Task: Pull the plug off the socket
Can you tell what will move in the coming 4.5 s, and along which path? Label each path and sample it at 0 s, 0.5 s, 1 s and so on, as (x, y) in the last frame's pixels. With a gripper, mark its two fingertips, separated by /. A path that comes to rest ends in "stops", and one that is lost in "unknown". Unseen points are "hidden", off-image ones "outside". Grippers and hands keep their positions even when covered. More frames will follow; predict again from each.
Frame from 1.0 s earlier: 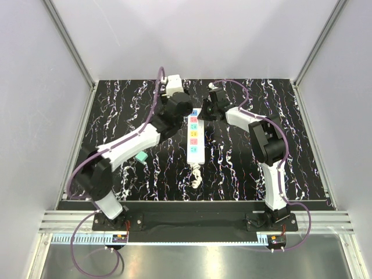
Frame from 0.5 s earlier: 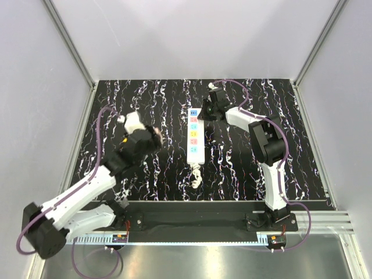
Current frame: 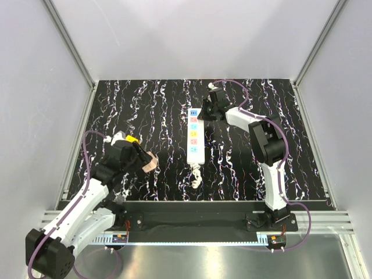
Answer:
robot's left gripper: (141, 163)/(150, 157) (144, 168)/(152, 161) (141, 169)/(150, 162) (138, 170)/(150, 160) (136, 165)/(149, 154) (139, 165)/(150, 156) (141, 165)/(154, 158) (150, 164)/(163, 158) (161, 175)/(168, 171) (163, 170)/(164, 172)
robot's right gripper: (199, 119)/(199, 119) (198, 119)/(198, 119) (198, 119)/(198, 119) (198, 119)/(198, 119) (198, 119)/(198, 119) (197, 119)/(197, 119) (200, 124)/(200, 124) (201, 121)/(206, 121) (219, 165)/(231, 170) (221, 175)/(227, 180)

